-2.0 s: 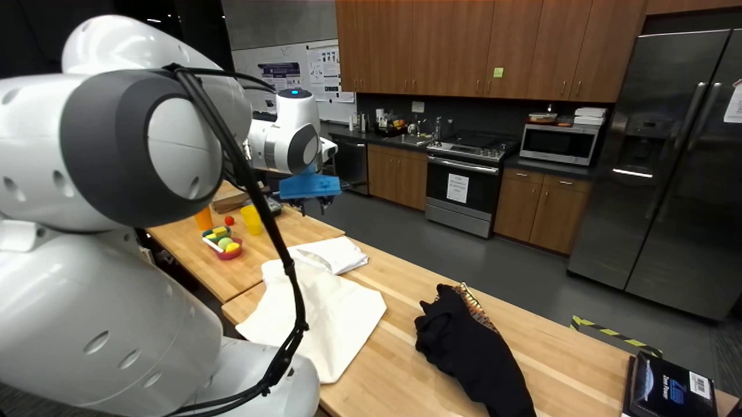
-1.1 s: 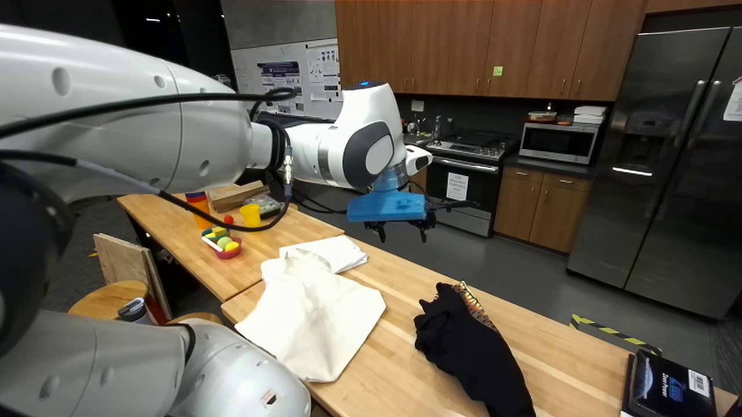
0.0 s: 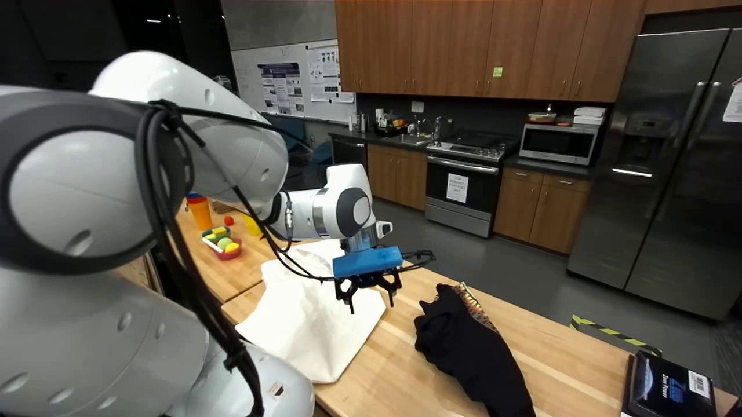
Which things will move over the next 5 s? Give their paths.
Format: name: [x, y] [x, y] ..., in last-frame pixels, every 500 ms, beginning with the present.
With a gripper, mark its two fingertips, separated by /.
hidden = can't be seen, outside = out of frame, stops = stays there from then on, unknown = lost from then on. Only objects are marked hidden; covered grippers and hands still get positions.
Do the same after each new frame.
gripper: [390, 305]/[355, 311] [406, 330]/[370, 332] [406, 330]/[370, 331] [406, 330]/[370, 331] [406, 330]/[370, 331] [406, 330]/[370, 331] [405, 328]/[369, 336] [407, 296]/[377, 311] [400, 288]/[372, 300] [412, 286]/[384, 292] [452, 295]/[422, 287]

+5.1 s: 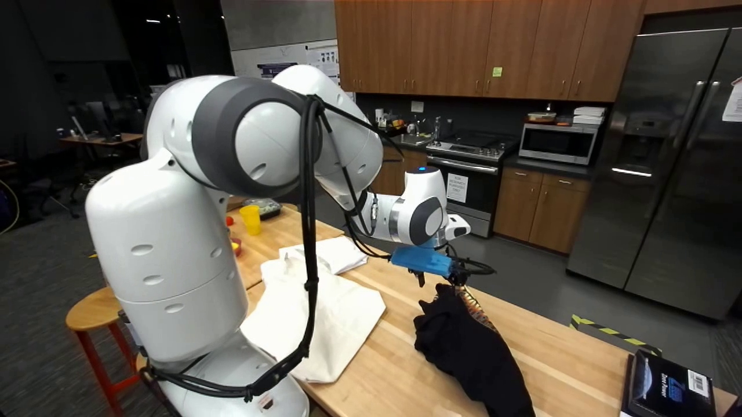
black printed t-shirt: [473, 351] [473, 351] [473, 352] [461, 351] [430, 339] [390, 322] [350, 305] [343, 309] stops
gripper: [454, 294]/[423, 286] [464, 296]/[433, 292] [463, 339]/[433, 329] [424, 344]/[413, 338] [378, 309]/[376, 308] [335, 263]/[334, 262] [297, 234]/[296, 233] [296, 228]/[287, 226] stops

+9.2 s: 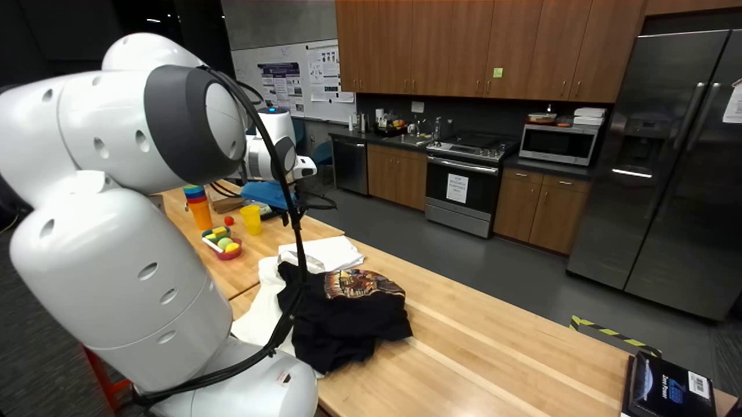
gripper: [296, 227]/[287, 225] [296, 227]/[287, 225] [296, 227]/[287, 225] [296, 227]/[287, 225] [296, 227]/[287, 225] [296, 227]/[287, 225] [296, 227]/[287, 225] [296, 227]/[287, 225] [296, 227]/[287, 225] [295, 228]/[285, 225] [304, 253]/[280, 255]

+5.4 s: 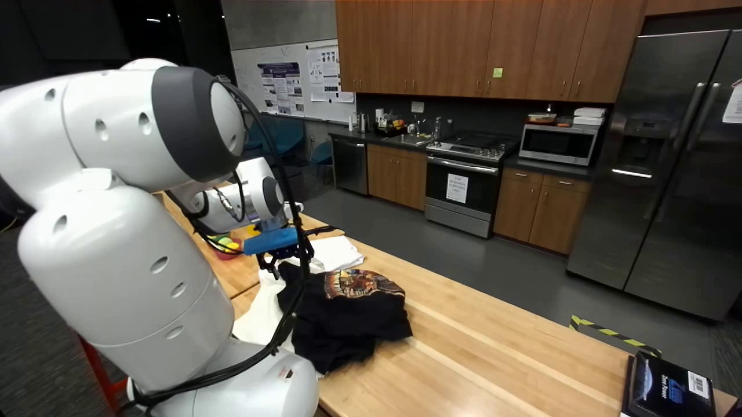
black printed t-shirt: [345, 314] [345, 314] [345, 314] [345, 314] [345, 314] [345, 314] [345, 314] [345, 314] [346, 314] [348, 309] [363, 301]
gripper: [309, 270]/[280, 278] [308, 271]/[279, 279] [300, 264]/[273, 278] [294, 260]/[271, 277] [309, 263]/[287, 280] [294, 273]/[269, 284] [304, 264]/[284, 280] [304, 266]/[292, 276] [303, 271]/[301, 272] [318, 249]/[316, 250] [358, 219]/[356, 220]

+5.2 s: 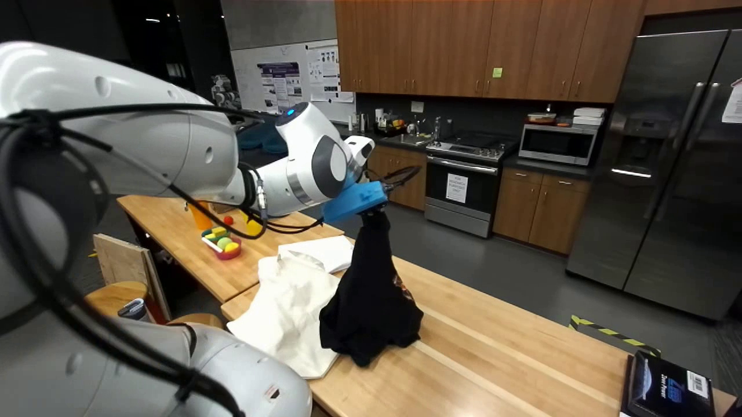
black printed t-shirt: [370, 299] [402, 310] [423, 319] [437, 333] [459, 354] [460, 361] [481, 376] [474, 379] stops
gripper: [384, 216]/[382, 217] [439, 226]/[436, 227] [437, 228]/[434, 228] [488, 256]/[484, 255] [544, 305]/[540, 303] [539, 321]/[536, 319] [611, 405]/[608, 401] [619, 412]/[605, 397] [568, 375]/[541, 352] [484, 345]/[450, 325] [471, 330]/[438, 315]

